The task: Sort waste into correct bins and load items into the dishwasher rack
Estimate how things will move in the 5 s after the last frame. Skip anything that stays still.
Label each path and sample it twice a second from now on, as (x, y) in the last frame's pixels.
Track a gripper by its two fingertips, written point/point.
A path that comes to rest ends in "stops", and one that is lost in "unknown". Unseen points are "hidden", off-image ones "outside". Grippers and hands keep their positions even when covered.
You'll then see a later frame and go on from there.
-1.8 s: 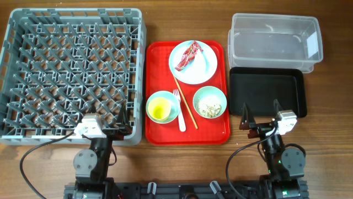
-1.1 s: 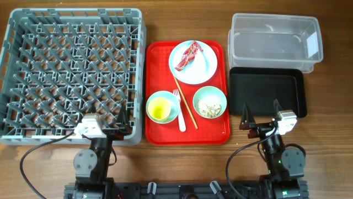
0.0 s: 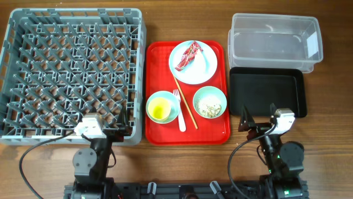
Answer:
crumpled white napkin: (199, 61) (199, 61) (199, 61) (199, 61) hidden hidden (254, 54) hidden hidden (257, 51) (257, 51)
robot's left gripper: (96, 108)/(123, 107) (100, 103)/(128, 100) (104, 105)/(131, 102) (95, 103)/(125, 98) (95, 104)/(125, 99) stops
robot's right gripper: (243, 106)/(270, 104) (243, 88)/(272, 90) (236, 86)/(263, 87) (205, 41)/(233, 36) (190, 63)/(210, 62) (202, 69)/(202, 69) (252, 30)/(255, 31) (207, 22)/(231, 30) (180, 38)/(202, 45) (179, 59)/(197, 64) (185, 65)/(189, 66)

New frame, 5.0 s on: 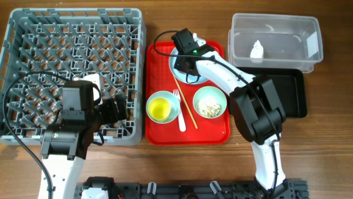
green bowl: (210, 102) (210, 102) (210, 102) (210, 102) (210, 102) (211, 99) (213, 94) (244, 81) (238, 79) (248, 79) (254, 79)
rice and food scraps: (210, 107) (210, 107) (210, 107) (210, 107) (210, 107) (212, 103) (215, 98) (247, 85) hidden hidden (256, 98)
robot's right gripper: (185, 65)/(189, 66) (198, 60)/(198, 60) (246, 27)/(267, 43) (235, 67)/(263, 76) (187, 99)/(205, 99) (193, 103)/(194, 104) (199, 89)/(199, 89) (233, 73)/(234, 74) (236, 71)/(236, 71) (256, 73)/(256, 73) (258, 73)/(258, 73)

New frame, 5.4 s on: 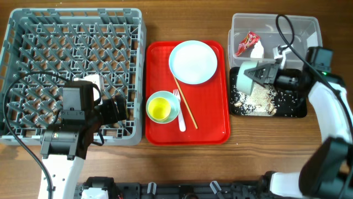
green bowl: (247, 77) (243, 79) (202, 52) (199, 75) (199, 77) stops
yellow cup: (159, 109) (159, 109) (159, 109) (159, 109) (159, 109) (160, 108) (175, 89) (192, 62) (181, 64) (179, 67) (176, 70)
light blue plate: (193, 62) (193, 62) (193, 63) (194, 69) (194, 72) stops
robot's left gripper: (95, 107)/(124, 102) (95, 107)/(124, 102) (95, 107)/(124, 102) (95, 107)/(124, 102) (95, 107)/(124, 102) (95, 107)/(124, 102) (99, 101)/(127, 97) (146, 70)/(162, 75) (163, 60)/(168, 78) (178, 63)/(180, 82) (180, 63)/(181, 81)
robot's right gripper: (246, 72)/(246, 72) (239, 78)/(239, 78) (189, 53)/(189, 53) (187, 84)/(188, 83) (177, 78)/(188, 75) (166, 107)/(173, 105) (179, 99)/(179, 99) (202, 65)/(203, 65) (191, 68)/(191, 68) (189, 70)/(189, 71) (185, 74)/(185, 74)

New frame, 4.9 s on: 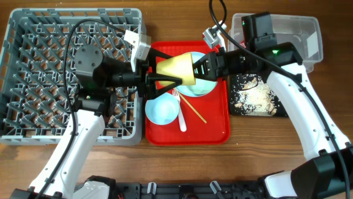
yellow cup: (176, 70) (159, 75) (130, 83) (102, 91) (94, 106) (99, 107) (103, 107) hidden (102, 106) stops
light blue bowl: (162, 108) (162, 108) (162, 108) (162, 108) (162, 108) (162, 108) (162, 108) (162, 108) (162, 107) (156, 95) (116, 60)
robot's left gripper: (179, 63)/(181, 81) (180, 65)/(181, 80) (164, 68)/(170, 73) (95, 95)/(109, 88) (85, 111)/(100, 104) (90, 109)/(106, 101) (84, 95)/(110, 83) (157, 93)/(183, 99) (172, 118)/(180, 120) (175, 94)/(175, 94) (121, 56)/(121, 56)
robot's right gripper: (186, 73)/(186, 73) (185, 73)/(185, 74) (191, 72)/(194, 73) (223, 81)/(229, 82) (226, 82)/(234, 84) (226, 83)/(234, 85) (221, 84)/(242, 86) (245, 78)/(272, 90) stops

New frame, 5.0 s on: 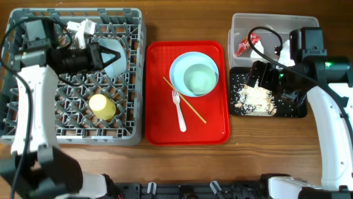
green bowl: (200, 78) (200, 78) (200, 78) (200, 78) (200, 78) (200, 78) (191, 74) (157, 53) (117, 37) (108, 49) hidden
light blue bowl: (113, 57) (111, 66) (100, 80) stops
robot's left gripper: (120, 55)/(120, 55) (111, 60)/(112, 59) (82, 87)/(91, 69) (130, 61)/(151, 60) (198, 68)/(220, 82) (194, 88)/(202, 93) (196, 89)/(196, 89) (168, 49)/(168, 49) (120, 36)/(120, 36) (101, 44)/(102, 39) (65, 50)/(68, 37)
robot's right gripper: (246, 80)/(273, 91) (246, 80)/(272, 91) (246, 80)/(272, 91) (246, 82)/(274, 93) (274, 88)/(300, 108) stops

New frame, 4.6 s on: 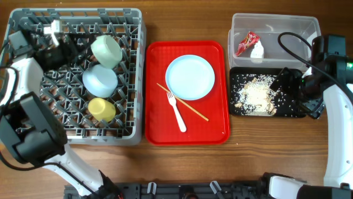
white plastic fork: (176, 112) (176, 112) (176, 112) (176, 112) (176, 112) (173, 114) (168, 116) (167, 110) (148, 87) (128, 75) (131, 77)
robot's left gripper: (94, 48)/(96, 39) (67, 49)/(75, 35) (120, 76)/(145, 67) (159, 94)/(187, 91) (157, 109)/(182, 103) (160, 113)/(176, 110) (167, 112)/(168, 112) (168, 103)/(169, 103) (135, 70)/(135, 70) (127, 68)/(127, 68) (119, 71)/(138, 71)

